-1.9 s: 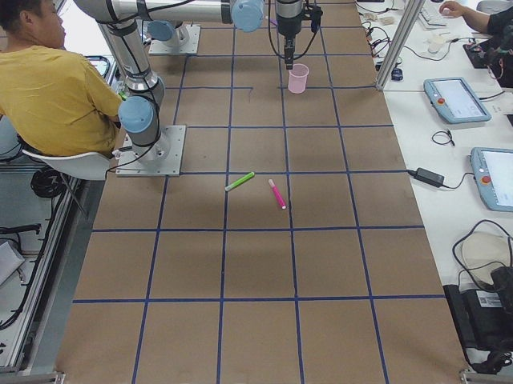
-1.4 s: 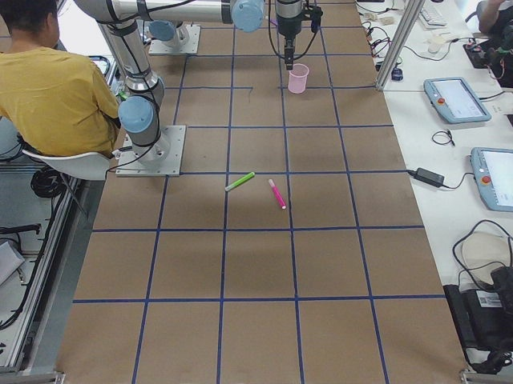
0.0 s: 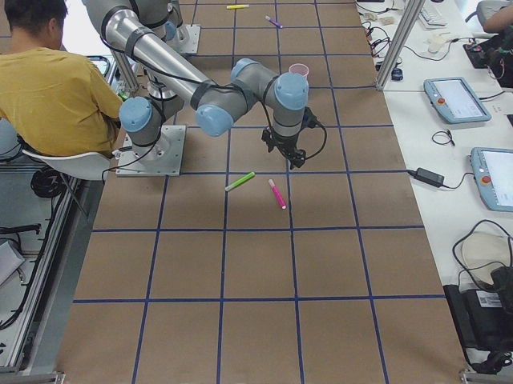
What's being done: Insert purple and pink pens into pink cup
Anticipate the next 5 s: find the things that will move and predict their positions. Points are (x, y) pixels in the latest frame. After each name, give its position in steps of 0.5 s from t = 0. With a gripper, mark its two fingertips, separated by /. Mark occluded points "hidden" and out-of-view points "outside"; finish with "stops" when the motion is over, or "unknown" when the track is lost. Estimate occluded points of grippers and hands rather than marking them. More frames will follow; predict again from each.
pink pen: (277, 194) (277, 194) (277, 194) (277, 194) (278, 193) (280, 193) (283, 189) (291, 161) (302, 107) (301, 94) (300, 82)
left gripper: (269, 152)/(292, 169) (274, 182)/(301, 184) (274, 191)/(298, 189) (272, 198)/(293, 193) (274, 199)/(289, 195) (278, 197)/(285, 195) (282, 193)/(286, 192) (289, 164)/(294, 163) (300, 106)/(305, 106) (299, 90)/(304, 90) (298, 75)/(302, 75)

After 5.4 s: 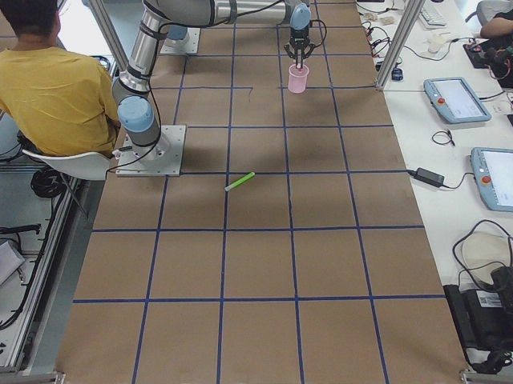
purple pen: hidden hidden hidden hidden hidden (315, 43) (314, 50) (312, 55) (310, 56) (307, 59) (304, 66)
left gripper: (297, 63)/(301, 63) (298, 61)/(312, 61) (299, 58)/(322, 60) (304, 58)/(325, 68) (299, 58)/(311, 67) (293, 58)/(296, 66) (291, 57)/(291, 65) stops
right gripper: outside outside outside outside outside (324, 34)/(326, 32) (323, 41)/(325, 39) (321, 46)/(323, 43) (318, 47)/(320, 44) (315, 48)/(318, 46) (312, 51)/(315, 47)

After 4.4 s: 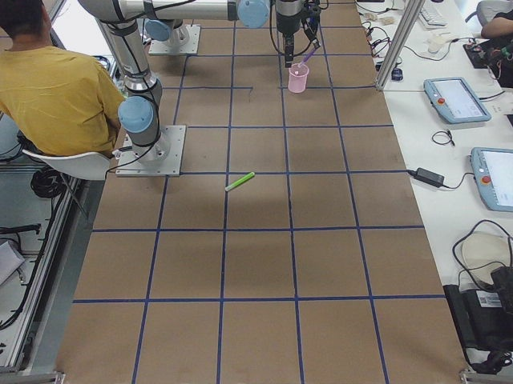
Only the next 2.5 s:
purple pen: (308, 58) (305, 65) (302, 72) stops

